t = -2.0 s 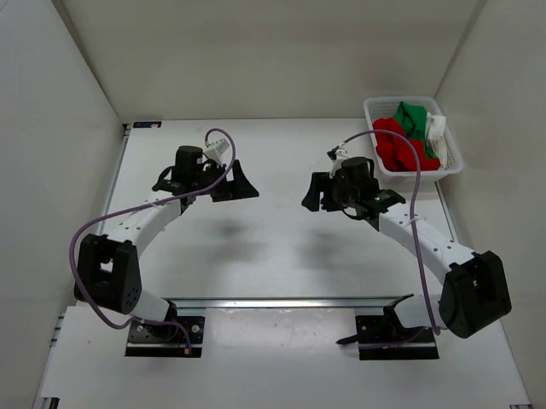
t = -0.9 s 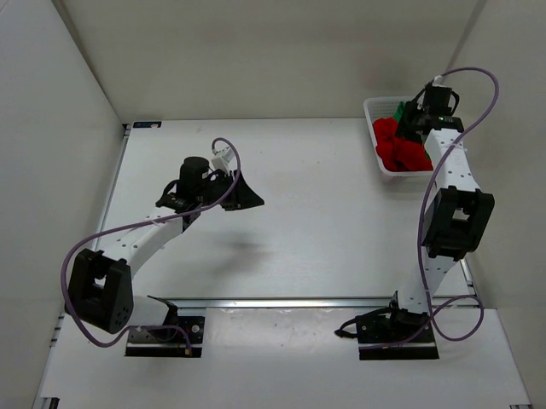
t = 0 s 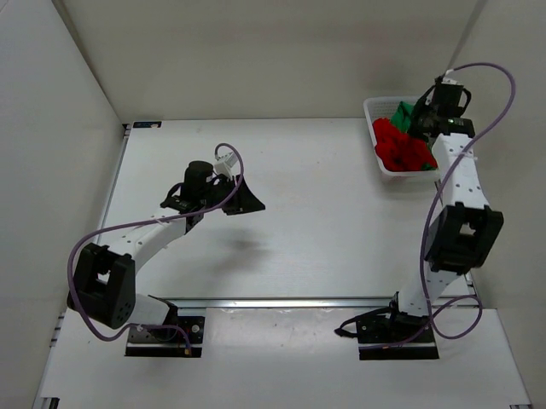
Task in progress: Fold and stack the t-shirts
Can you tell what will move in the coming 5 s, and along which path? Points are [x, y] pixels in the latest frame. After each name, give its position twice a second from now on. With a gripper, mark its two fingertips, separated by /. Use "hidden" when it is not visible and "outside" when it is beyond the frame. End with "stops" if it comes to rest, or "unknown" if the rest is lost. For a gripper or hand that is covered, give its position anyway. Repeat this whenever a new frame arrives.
red t-shirt: [404, 148] [399, 121] [276, 208] [293, 204] [294, 204] [294, 204] [295, 203] [295, 203] [278, 194] [232, 131] [227, 143]
robot's left gripper: [259, 207]/[265, 206] [243, 198]/[249, 196] [222, 189]/[227, 186] [231, 197]/[238, 193] [237, 225]/[249, 220] [249, 222]/[249, 222] [248, 207]/[248, 207] [249, 204]/[249, 204] [242, 172]/[242, 172] [152, 64]/[152, 64] [174, 32]/[174, 32]
robot's right gripper: [410, 130]/[413, 131] [388, 34]/[390, 33] [319, 122]/[320, 122] [343, 174]/[352, 176] [306, 203]/[324, 201] [319, 196]/[326, 196] [310, 192]/[326, 191] [314, 199]/[327, 198] [311, 180]/[314, 180] [320, 133]/[322, 132] [267, 208]/[269, 208]

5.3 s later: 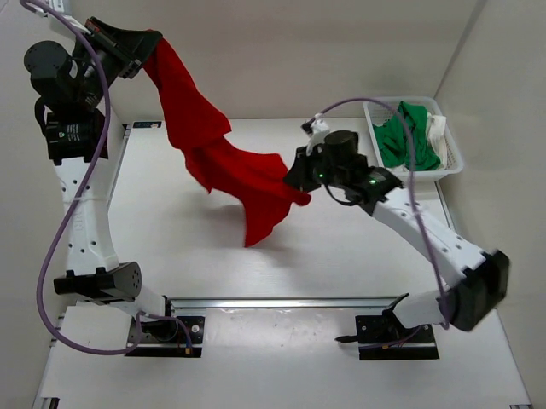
red t-shirt: [224, 150] [235, 147] [245, 158] [252, 154] stops
robot's left gripper: [159, 31]/[159, 31] [146, 32]/[146, 32] [199, 92]/[199, 92] [197, 141]/[200, 138] [199, 220]/[205, 214] [202, 213]/[206, 208] [207, 209]/[208, 209] [206, 210]/[206, 210] [206, 198]/[206, 198] [212, 192]/[212, 192] [215, 186]/[215, 186]
robot's right gripper: [282, 180]/[284, 179] [327, 120]/[329, 119] [315, 125]/[320, 127] [327, 147]/[329, 148] [338, 188]/[343, 190] [328, 188]/[333, 190] [333, 185]/[340, 188] [341, 190]/[349, 195] [336, 179]/[345, 184] [335, 172]/[342, 175] [340, 175]/[342, 176]

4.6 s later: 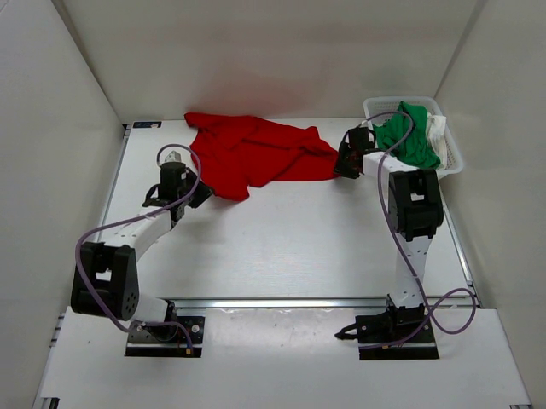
red t-shirt: [253, 153] [253, 154] [255, 157] [297, 189] [320, 207] [320, 207] [320, 207] [320, 207] [310, 196] [281, 179] [239, 176]
robot's left gripper: [213, 190]/[213, 190] [214, 185]/[214, 185] [168, 93]/[168, 93] [185, 92]/[185, 92] [256, 214]/[259, 213] [262, 234]/[270, 234] [265, 233]/[274, 233] [272, 233]/[272, 233] [254, 197]/[254, 197] [141, 45]/[141, 45] [164, 81]/[164, 81]
robot's right gripper: [335, 172]/[343, 175] [340, 175]/[342, 176] [335, 146]/[337, 146] [353, 113]/[357, 113] [359, 192]/[362, 192] [354, 193]/[356, 193] [353, 192]/[355, 192] [354, 189]/[357, 190] [352, 189]/[354, 189] [341, 110]/[345, 109] [327, 89]/[330, 89]

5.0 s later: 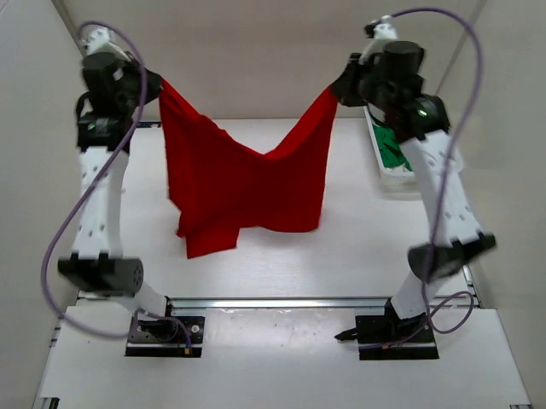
red t-shirt: [239, 176] [269, 127] [251, 143] [263, 186] [270, 203] [271, 198] [273, 196] stops
robot's left gripper: [159, 76]/[159, 76] [142, 55]/[142, 55] [158, 116]/[158, 116] [171, 222]/[171, 222] [186, 215]/[186, 215] [194, 175]/[194, 175] [208, 156]/[208, 156] [208, 161]/[208, 161] [189, 178]/[196, 173] [184, 208]/[191, 202] [181, 206]/[184, 203]
robot's right gripper: [332, 87]/[335, 87] [371, 59]/[373, 60] [353, 160]/[355, 161] [349, 244]/[351, 245] [353, 253]/[355, 254] [358, 239]/[359, 240] [360, 239]/[362, 240] [361, 239]/[363, 241] [364, 232]/[367, 234] [358, 210]/[360, 211] [274, 212]/[276, 211]

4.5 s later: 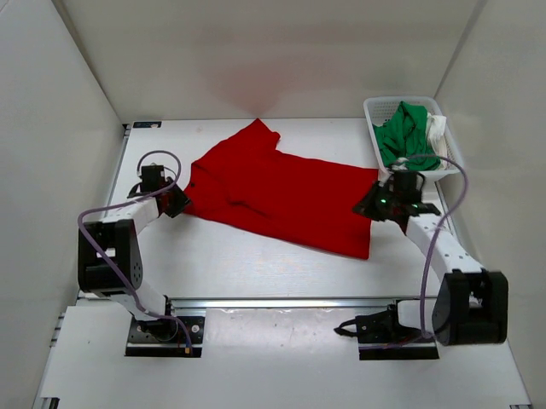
red t-shirt: [275, 194] [275, 194] [275, 194] [275, 194] [275, 194] [275, 194] [276, 194] [276, 194] [270, 197] [263, 200] [258, 202]
robot's left gripper: [184, 207]/[190, 202] [181, 207]/[184, 202] [193, 191]/[198, 186] [189, 192]/[193, 188] [190, 193]/[193, 189] [191, 197]/[194, 193] [189, 200]/[193, 197] [204, 193]/[208, 190] [179, 215]/[182, 212] [201, 190]/[205, 187] [206, 204]/[209, 201]
robot's right gripper: [351, 209]/[353, 210] [270, 210]/[272, 209] [233, 203]/[244, 195] [227, 207]/[238, 196] [234, 195]/[237, 193] [252, 190]/[254, 189] [251, 190]/[263, 187] [272, 193]/[274, 192] [300, 240]/[302, 240] [302, 235]/[307, 235] [249, 199]/[251, 198]

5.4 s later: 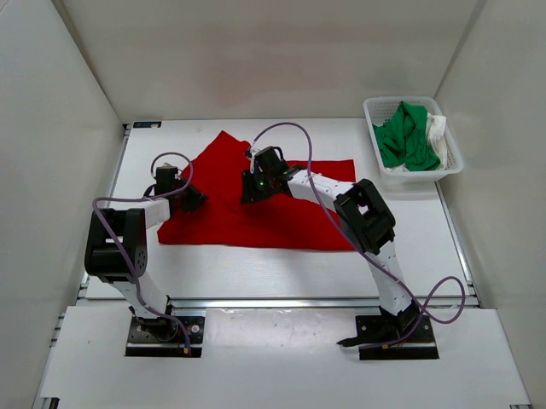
robot's left gripper: [204, 200]/[207, 197] [202, 202]/[204, 199] [194, 202]/[196, 199] [190, 202]/[192, 199] [210, 201]/[212, 198] [197, 202]/[199, 200] [216, 207]/[219, 204] [197, 226]/[199, 224] [185, 234]/[188, 231] [218, 135]/[221, 134] [210, 141]/[220, 139]
robot's right gripper: [241, 203]/[248, 202] [237, 205]/[243, 204] [242, 206]/[244, 205] [250, 204]/[252, 204] [251, 202]/[254, 202] [258, 202]/[265, 202] [284, 215]/[286, 214] [320, 239]/[322, 240] [324, 252]/[326, 252] [319, 228]/[321, 228] [317, 230]/[319, 230]

